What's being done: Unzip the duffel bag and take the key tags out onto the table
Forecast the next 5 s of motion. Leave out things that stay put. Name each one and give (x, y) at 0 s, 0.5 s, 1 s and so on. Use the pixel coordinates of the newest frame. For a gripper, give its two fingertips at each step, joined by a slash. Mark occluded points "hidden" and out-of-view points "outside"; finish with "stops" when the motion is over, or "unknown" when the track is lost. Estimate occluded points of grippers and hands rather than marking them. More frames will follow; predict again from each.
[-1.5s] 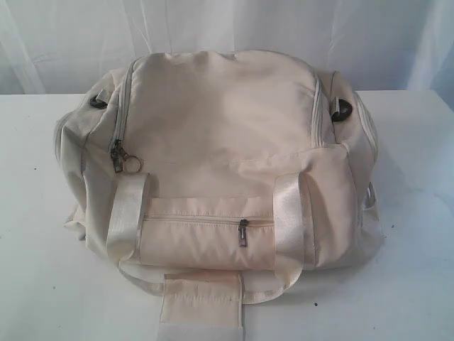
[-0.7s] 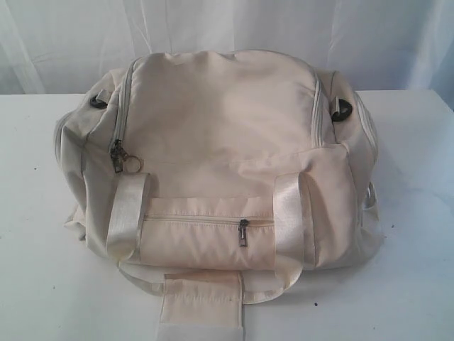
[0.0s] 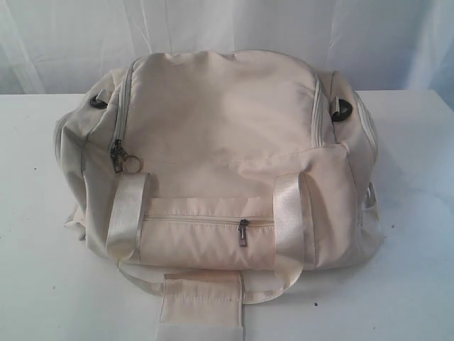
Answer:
beige duffel bag: (219, 166) (219, 166) (219, 166) (219, 166) (219, 166) (219, 177) (217, 192) (215, 202) stops
robot's right gripper: outside outside (243, 169)/(243, 169) (180, 253)/(201, 190) (190, 261)/(200, 220) (199, 261)/(201, 257) (196, 318)/(197, 313) (196, 328)/(197, 319) (95, 259)/(124, 199) (107, 216)/(139, 180) (105, 234)/(136, 200)

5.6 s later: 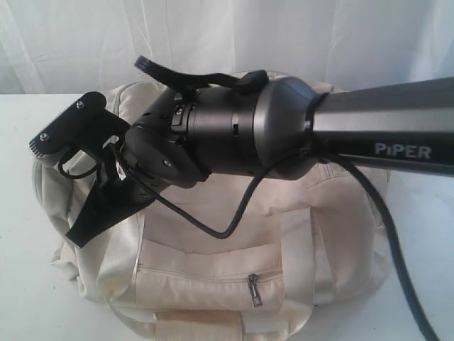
robot's right gripper: (114, 199)/(114, 198) (107, 207)/(126, 187) (71, 233)/(112, 192) (90, 233)/(107, 215) (81, 190)/(95, 176) (100, 186)/(117, 167) (110, 191)/(136, 155) (101, 210)/(127, 176) (100, 225)/(124, 194) (120, 189)/(121, 188) (115, 192)/(126, 178)

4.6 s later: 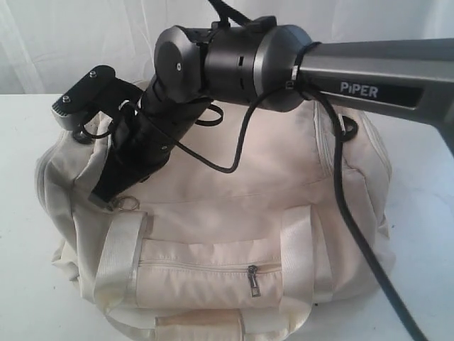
robot's right gripper: (118, 181)/(119, 180) (112, 210)/(135, 181) (118, 220)/(132, 200) (113, 194)/(127, 175) (112, 166)/(127, 147) (99, 103)/(106, 95) (116, 100)/(116, 100) (89, 197)/(120, 171) (91, 199)/(125, 178) (97, 201)/(109, 194) (114, 186)/(122, 180)

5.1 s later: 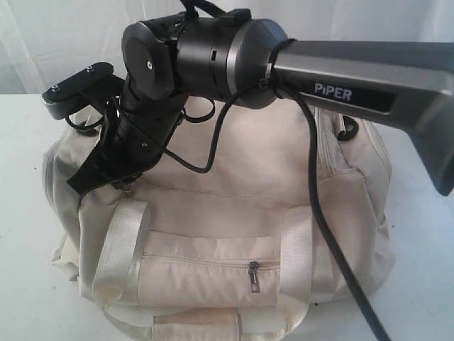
robot's left gripper: outside outside outside outside outside outside outside outside outside outside/(36, 167) (66, 160)/(108, 178)
robot's right gripper: (116, 183)/(124, 177) (126, 190)/(133, 183) (129, 196)/(140, 186) (101, 216)/(128, 194) (108, 208)/(113, 204) (116, 184)/(118, 183) (139, 190)/(140, 188) (141, 158)/(142, 157) (154, 122)/(155, 121) (159, 114)/(159, 112) (150, 124)/(151, 122)

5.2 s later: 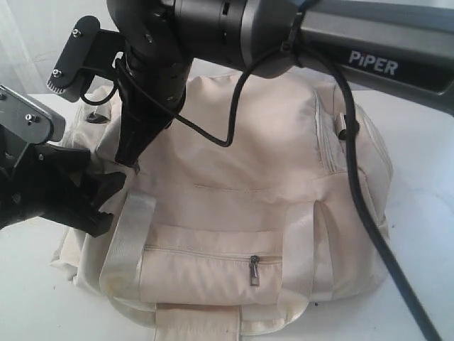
beige duffel bag: (219, 193) (219, 193) (219, 193) (219, 193) (217, 195) (217, 195) (217, 196) (217, 196) (215, 199) (212, 204) (210, 205)
robot's left gripper: (90, 160)/(129, 179) (84, 148)/(125, 169) (110, 168)/(145, 191) (117, 181)/(120, 183) (104, 187)/(107, 189) (101, 192)/(104, 193) (100, 195)/(104, 196) (99, 195)/(103, 196) (75, 207)/(79, 208) (55, 220)/(60, 222) (40, 132)/(85, 147)
robot's right gripper: (151, 123)/(152, 121) (156, 125)/(157, 123) (150, 132)/(151, 131) (150, 133)/(151, 131) (139, 119)/(140, 117) (143, 98)/(144, 97) (152, 84)/(153, 83) (166, 80)/(167, 79) (169, 96)/(170, 95) (159, 104)/(160, 103) (160, 105)/(161, 104)

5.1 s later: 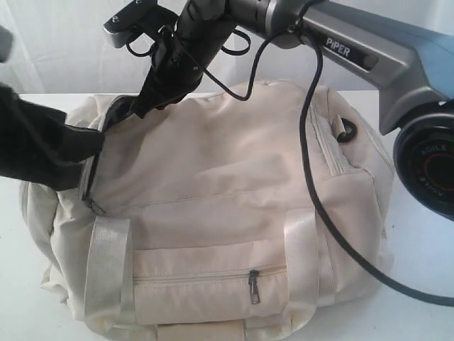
robot's left gripper: (60, 124)/(103, 140) (122, 109)/(160, 135) (114, 105)/(153, 129) (128, 100)/(154, 113) (135, 118)/(150, 125) (134, 119)/(139, 121) (111, 119)/(116, 121) (109, 123)/(113, 126) (108, 125)/(113, 127) stops
robot's right gripper: (157, 106)/(158, 105) (155, 105)/(156, 104) (157, 105)/(158, 104) (159, 101)/(160, 100) (159, 102)/(160, 101) (162, 105)/(162, 103) (177, 98)/(178, 97) (233, 81)/(233, 80) (289, 74)/(290, 74) (324, 68)/(325, 67) (336, 86)/(337, 85)

